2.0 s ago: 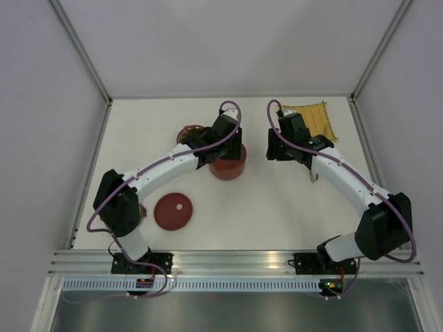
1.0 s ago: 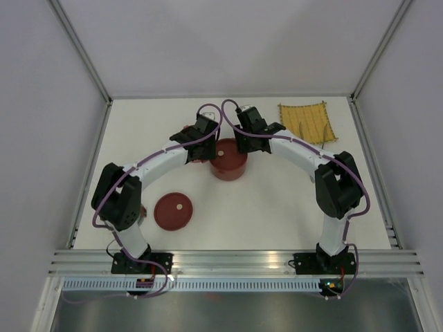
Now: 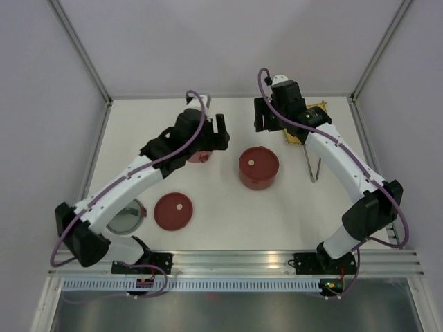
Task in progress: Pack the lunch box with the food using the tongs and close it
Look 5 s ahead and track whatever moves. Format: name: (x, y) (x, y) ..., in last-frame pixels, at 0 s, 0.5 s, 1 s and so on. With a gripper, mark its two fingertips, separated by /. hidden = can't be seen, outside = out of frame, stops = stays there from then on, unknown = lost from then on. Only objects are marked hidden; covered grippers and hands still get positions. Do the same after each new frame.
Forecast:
round dark red lid: (173, 211) (173, 211) (173, 211) (175, 208) (184, 163) (192, 126) (194, 141) stops
robot's left gripper: (206, 136)/(227, 136) (138, 187)/(155, 173) (135, 191)/(150, 176) (131, 193)/(147, 178) (134, 190)/(150, 176) (135, 179)/(151, 165) (139, 173)/(154, 159) (143, 167)/(157, 154) (145, 165)/(159, 152) (160, 139)/(174, 130) (165, 144)/(178, 139)
robot's right gripper: (255, 125)/(271, 122) (191, 188)/(203, 180) (186, 206)/(196, 197) (191, 197)/(191, 197) (206, 158)/(206, 158) (209, 118)/(209, 118) (212, 135)/(212, 135) (213, 132)/(213, 132) (211, 133)/(211, 133) (207, 135)/(214, 133) (208, 135)/(214, 133)

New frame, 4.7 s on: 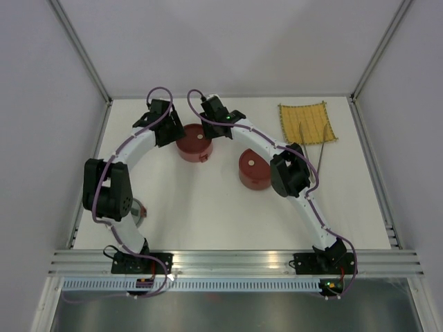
pink steel-lined container: (195, 144) (195, 144) (197, 145) (206, 156) (205, 161) (205, 166) (205, 170) (205, 171) (200, 172) (194, 173) (194, 170)
round dark red lid: (194, 139) (194, 139) (197, 141) (205, 152) (204, 157) (204, 162) (204, 166) (204, 166) (199, 168) (193, 169) (192, 166)
robot's left gripper: (168, 142)/(182, 135) (166, 141)/(178, 136) (180, 138)/(186, 137) (186, 156)/(192, 155) (184, 166)/(189, 165) (185, 165)/(191, 164) (185, 166)/(191, 164) (186, 168)/(193, 167) (187, 184)/(194, 183) (182, 180)/(192, 179) (164, 167)/(178, 162)
robot's right gripper: (207, 135)/(214, 133) (210, 133)/(215, 132) (214, 135)/(214, 135) (222, 150)/(222, 150) (220, 158)/(220, 158) (221, 160)/(221, 160) (222, 160)/(222, 160) (220, 158)/(221, 158) (209, 156)/(210, 156) (197, 156)/(203, 153) (208, 152)/(221, 148)

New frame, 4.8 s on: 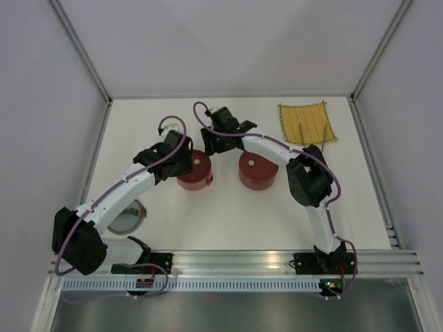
robot's left gripper: (174, 170)/(188, 167) (160, 160)/(173, 156) (164, 171)/(175, 168) (175, 172)/(179, 171) (174, 180)/(182, 177) (154, 163)/(164, 157) (159, 169)/(169, 164) (163, 168)/(169, 165) (173, 171)/(177, 170) stops
robot's right gripper: (206, 153)/(219, 149) (213, 165)/(226, 163) (206, 167)/(219, 166) (209, 158)/(209, 158) (200, 155)/(202, 154) (200, 148)/(212, 145) (202, 157)/(214, 154) (198, 162)/(208, 160) (208, 154)/(208, 154) (208, 154)/(214, 152) (208, 154)/(215, 152)

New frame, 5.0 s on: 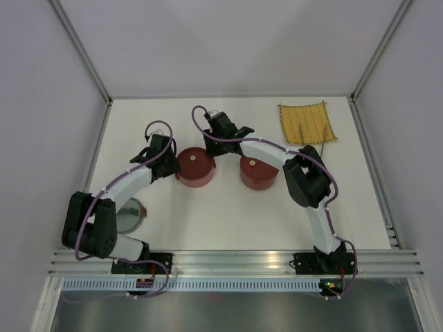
pink steel-lined container: (195, 167) (196, 168) (197, 168) (198, 171) (207, 172) (207, 172) (207, 172) (206, 172) stops
round dark red lid: (195, 163) (196, 164) (196, 164) (198, 167) (206, 169) (206, 169) (206, 169) (206, 168) stops
robot's left gripper: (173, 171)/(178, 168) (175, 170)/(179, 168) (176, 170)/(179, 168) (177, 170)/(180, 168) (180, 175)/(180, 175) (179, 170)/(187, 168) (179, 171)/(186, 167) (184, 170)/(190, 168) (183, 169)/(187, 167) (175, 153)/(184, 149) (217, 155)/(227, 154)
robot's right gripper: (208, 154)/(215, 152) (208, 157)/(214, 156) (215, 157)/(215, 157) (218, 160)/(218, 160) (224, 162)/(224, 162) (220, 163)/(232, 160) (220, 166)/(232, 165) (218, 167)/(227, 167) (222, 163)/(225, 164) (215, 130)/(233, 129) (281, 139)/(299, 143)

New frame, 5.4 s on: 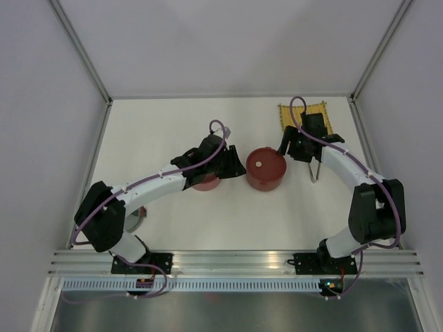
dark red lidded container: (266, 169) (267, 169) (266, 165) (266, 168) (266, 169) (267, 169) (267, 169) (267, 170) (265, 170) (262, 169) (254, 168)
robot's left gripper: (238, 172)/(245, 171) (245, 168)/(251, 168) (248, 153)/(250, 153) (255, 150)/(257, 151) (237, 130)/(246, 131) (232, 163)/(242, 160) (241, 172)/(250, 169) (244, 164)/(252, 162) (245, 157)/(251, 157) (239, 163)/(244, 163) (232, 164)/(236, 163)
robot's right gripper: (278, 153)/(294, 157) (277, 155)/(287, 158) (284, 163)/(284, 163) (275, 177)/(283, 180) (273, 136)/(293, 140) (270, 150)/(286, 151) (273, 153)/(282, 154) (279, 160)/(286, 161) (279, 164)/(286, 166) (275, 157)/(277, 157) (266, 155)/(269, 155)

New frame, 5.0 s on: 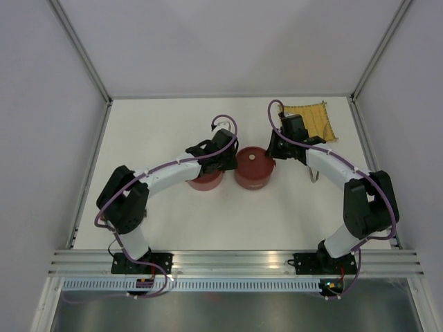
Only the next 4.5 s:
robot's left gripper: (232, 164)/(237, 163) (212, 141)/(226, 137) (165, 172)/(178, 162) (175, 171)/(183, 163) (182, 171)/(188, 165) (186, 171)/(190, 168) (187, 170)/(191, 167) (175, 169)/(179, 167) stops
robot's right gripper: (266, 154)/(269, 155) (257, 125)/(274, 127) (207, 152)/(222, 150) (210, 157)/(224, 155) (217, 158)/(229, 157) (216, 160)/(227, 159) (221, 161)/(227, 160) (207, 158)/(214, 157) (211, 159)/(222, 160) (207, 162)/(216, 163)

